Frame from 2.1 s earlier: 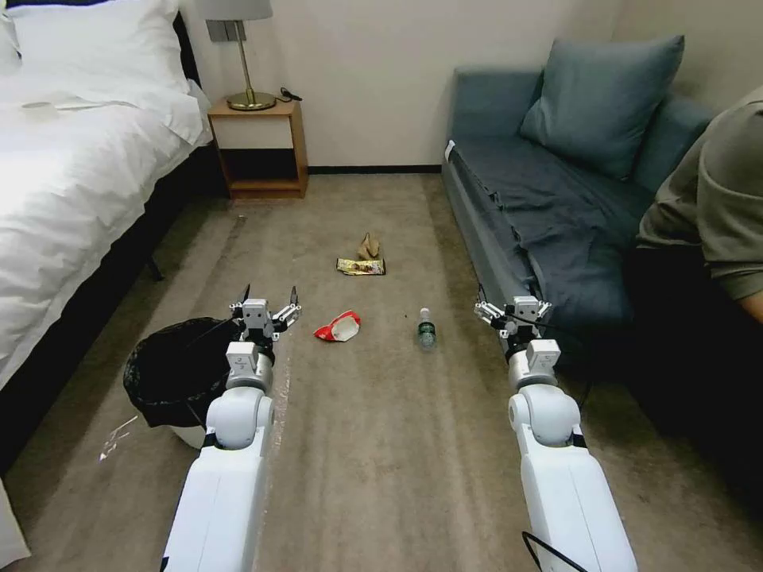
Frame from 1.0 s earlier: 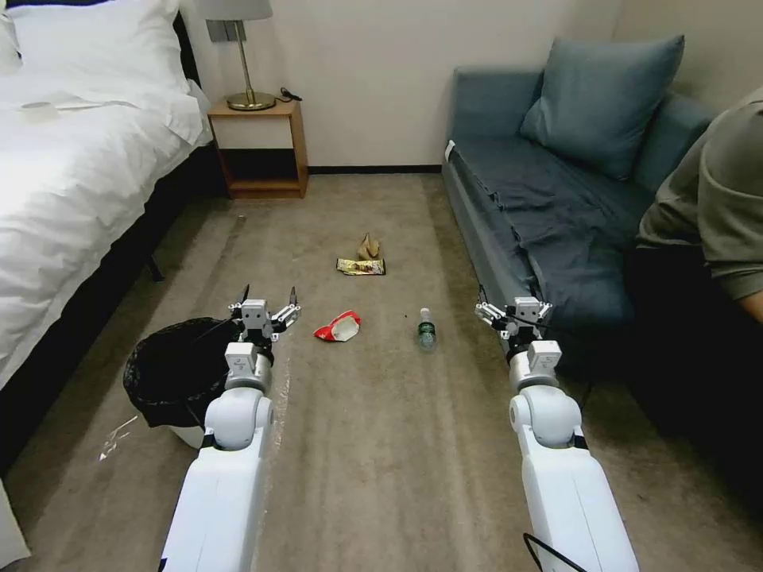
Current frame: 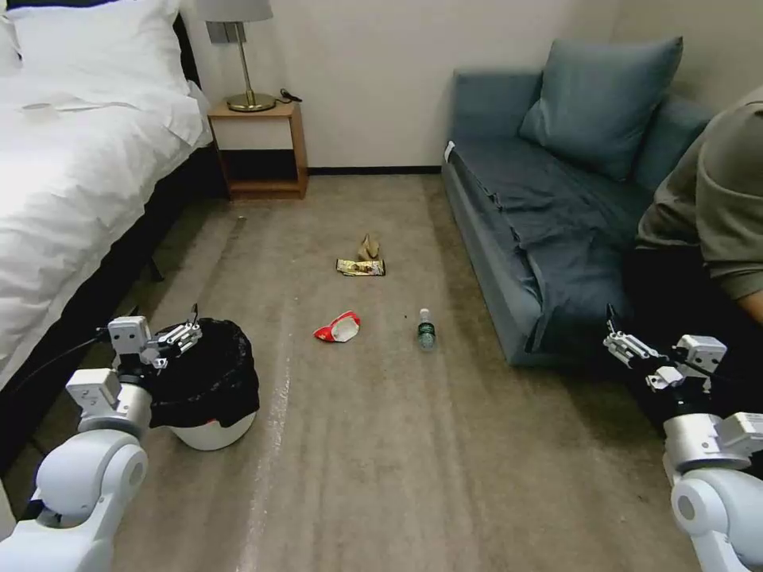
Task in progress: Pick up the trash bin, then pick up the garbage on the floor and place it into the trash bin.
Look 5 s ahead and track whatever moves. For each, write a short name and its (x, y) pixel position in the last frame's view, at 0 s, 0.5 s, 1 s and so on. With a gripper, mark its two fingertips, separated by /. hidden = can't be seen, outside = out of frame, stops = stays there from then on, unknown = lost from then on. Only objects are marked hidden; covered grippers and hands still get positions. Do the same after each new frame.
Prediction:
white trash bin with black liner: (192, 382) (192, 382) (192, 382) (192, 382) (192, 382) (194, 381) (201, 374) (192, 371) (193, 368) stops
robot's left gripper: (135, 313)/(196, 310) (136, 378)/(189, 361) (93, 400)/(142, 363) (120, 408)/(157, 370) (127, 411)/(160, 377) (147, 398)/(158, 386) (155, 391)/(156, 390) (128, 373)/(129, 372) (129, 360)/(130, 359) stops
robot's right gripper: (676, 312)/(611, 307) (666, 323)/(602, 319) (648, 326)/(586, 324) (641, 328)/(579, 326) (630, 326)/(568, 327) (619, 323)/(557, 325) (620, 325)/(558, 327) (629, 325)/(567, 326) (634, 326)/(572, 325) (631, 330)/(571, 326) (626, 334)/(567, 330)

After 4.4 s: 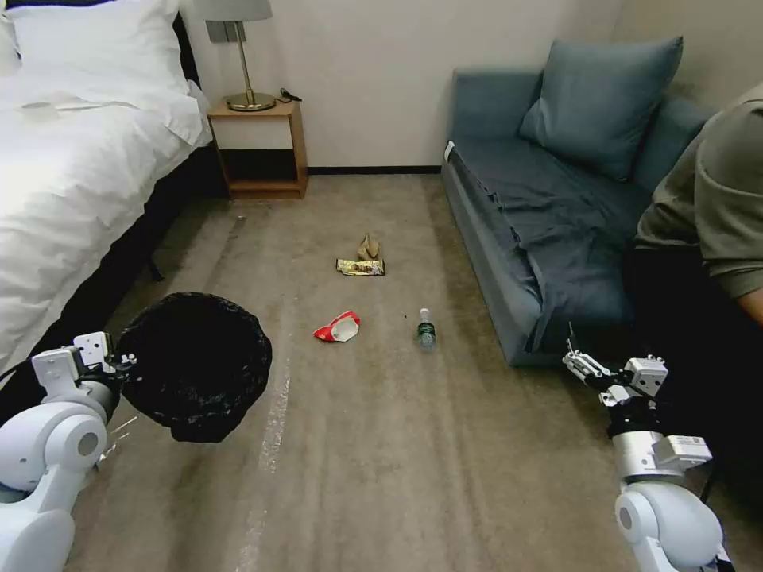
clear plastic bottle with green label: (427, 331) (427, 334) (428, 338) (428, 341) (429, 351) (431, 361) (433, 374) (435, 391) (439, 414) (442, 439) (446, 464)
red and white crumpled wrapper: (339, 328) (339, 331) (339, 334) (339, 337) (338, 347) (337, 357) (336, 370) (334, 386) (332, 407) (329, 431) (326, 456)
robot's right gripper: (631, 330)/(570, 326) (628, 333)/(569, 328) (626, 337)/(567, 332) (626, 340)/(567, 335) (625, 342)/(567, 337) (620, 344)/(563, 341) (615, 343)/(557, 342) (610, 342)/(553, 342) (600, 341)/(543, 343) (592, 338)/(536, 342) (569, 343)/(516, 349)

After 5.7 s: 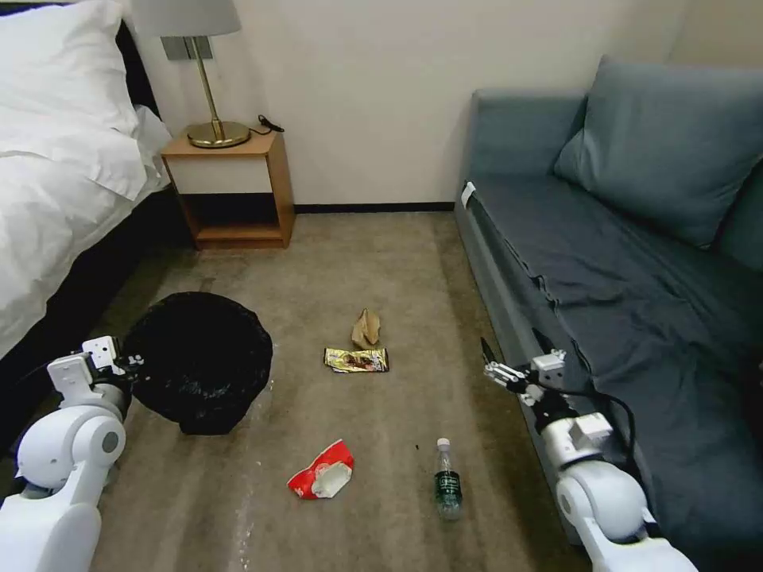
white trash bin with black liner: (198, 361) (209, 352) (212, 361) (213, 365) (210, 372) stops
clear plastic bottle with green label: (447, 481) (447, 481) (447, 481) (447, 481) (446, 481) (447, 481) (447, 480) (449, 477) (392, 436) (320, 384) (248, 333)
robot's left gripper: (134, 355)/(136, 355) (146, 345)/(147, 345) (147, 354)/(148, 353) (148, 356)/(149, 356) (144, 365)/(146, 364) (146, 363)/(147, 363) (145, 363)/(146, 363) (146, 363)/(147, 362) (150, 365)/(151, 365) stops
robot's right gripper: (533, 331)/(483, 342) (479, 359)/(437, 364) (459, 436)/(416, 439) (451, 462)/(409, 468) (454, 469)/(414, 475) (463, 466)/(423, 471) (456, 471)/(427, 474) (451, 468)/(441, 470) (443, 443)/(435, 443) (361, 325)/(353, 327) (254, 311)/(244, 314)

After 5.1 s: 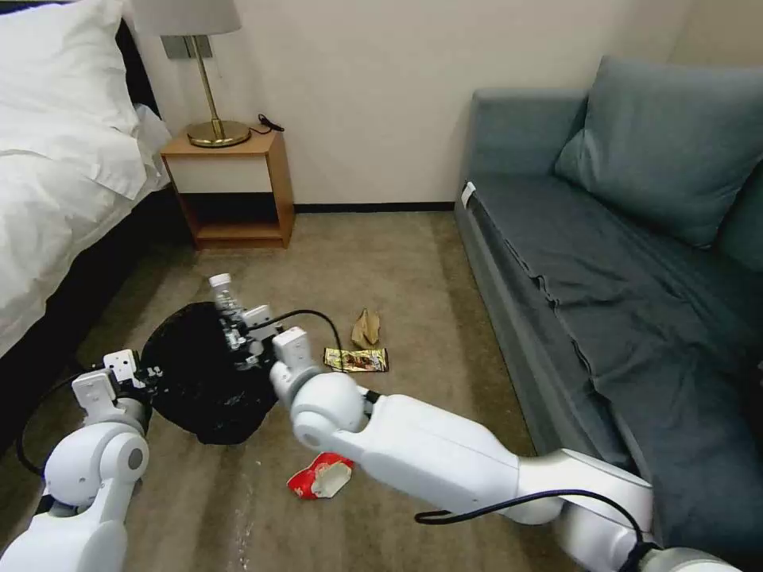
clear plastic bottle with green label: (234, 323) (225, 344) (219, 367) (217, 386) (216, 392) (217, 396) (218, 400) stops
robot's right gripper: (239, 315)/(229, 320) (223, 337)/(206, 346) (236, 317)/(190, 340) (274, 274)/(220, 290) (361, 330)/(319, 337) (367, 405)/(324, 405) (352, 460)/(309, 459) (362, 473)/(321, 470) (374, 468)/(334, 461) (359, 465)/(333, 459) (347, 470)/(342, 469)

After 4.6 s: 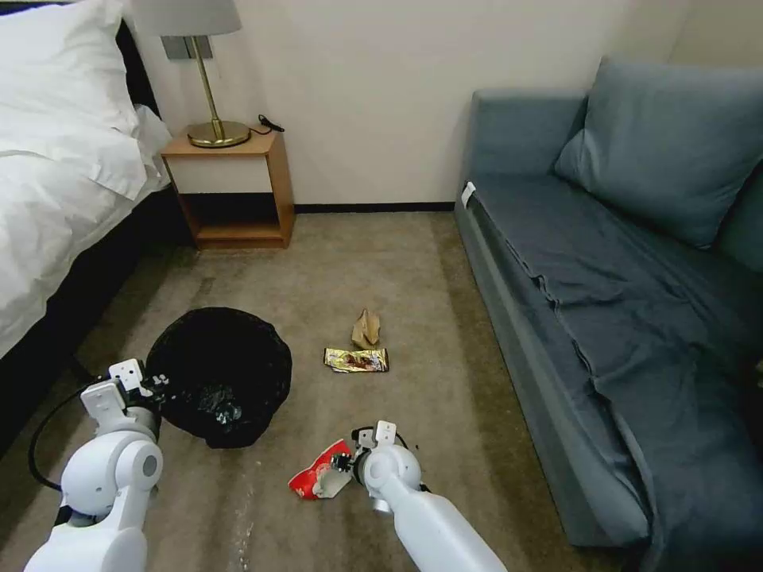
red and white crumpled wrapper: (324, 473) (319, 483) (317, 460) (285, 354) (255, 296) (228, 307) (219, 359) (216, 385) (223, 375) (230, 370) (228, 370)
robot's left gripper: (157, 374)/(158, 373) (156, 373)/(157, 373) (160, 377)/(161, 377) (162, 373)/(163, 373) (156, 379)/(157, 378) (155, 378)/(156, 377) (160, 381)/(161, 381) (156, 375)/(158, 375) (161, 366)/(162, 366) (158, 358)/(159, 357) (166, 361)/(167, 360)
robot's right gripper: (356, 466)/(334, 460) (346, 470)/(344, 470) (346, 430)/(346, 430) (306, 290)/(306, 290) (250, 268)/(250, 268) (235, 281)/(234, 281) (253, 323)/(238, 329) (287, 297)/(244, 308) (463, 295)/(416, 297) (517, 327)/(471, 327) (486, 340)/(441, 349)

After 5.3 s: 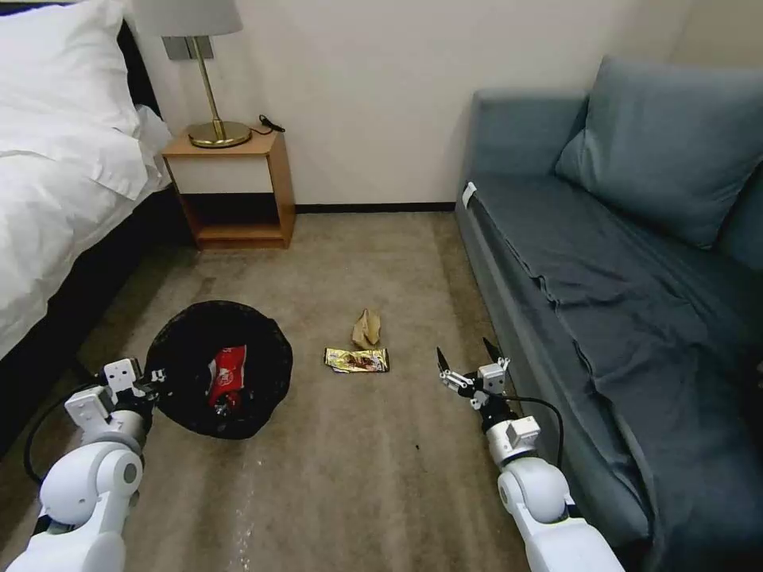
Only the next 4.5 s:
robot's right gripper: (483, 342)/(438, 352) (483, 345)/(438, 356) (482, 351)/(438, 363) (478, 354)/(435, 365) (477, 356)/(433, 368) (477, 356)/(434, 369) (472, 362)/(430, 375) (471, 368)/(428, 380) stops

